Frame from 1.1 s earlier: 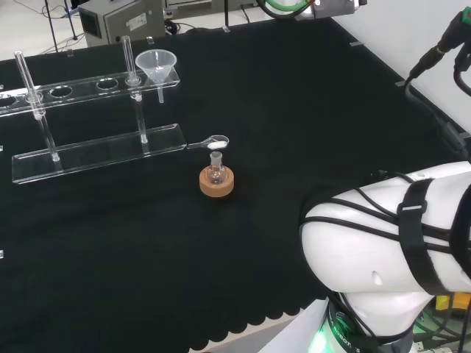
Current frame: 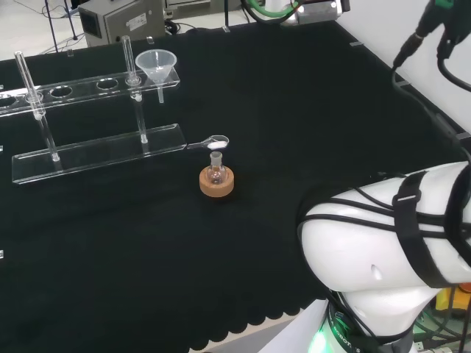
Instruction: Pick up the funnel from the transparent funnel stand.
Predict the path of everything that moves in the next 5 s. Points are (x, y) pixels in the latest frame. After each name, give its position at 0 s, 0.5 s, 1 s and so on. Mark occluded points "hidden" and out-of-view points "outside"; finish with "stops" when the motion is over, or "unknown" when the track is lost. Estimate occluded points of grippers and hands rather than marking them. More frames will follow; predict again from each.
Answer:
robot's hand: outside outside outside (190, 4) (168, 25) (157, 39) (146, 51) (145, 61) stops

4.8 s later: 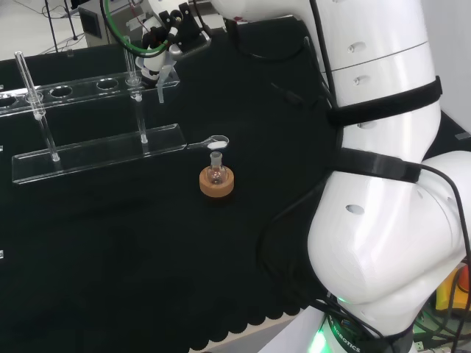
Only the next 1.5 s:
translucent plastic funnel: (157, 70) (158, 70) (155, 47) (157, 29)
robot's hand: (149, 66) (160, 68) (151, 49) (153, 27)

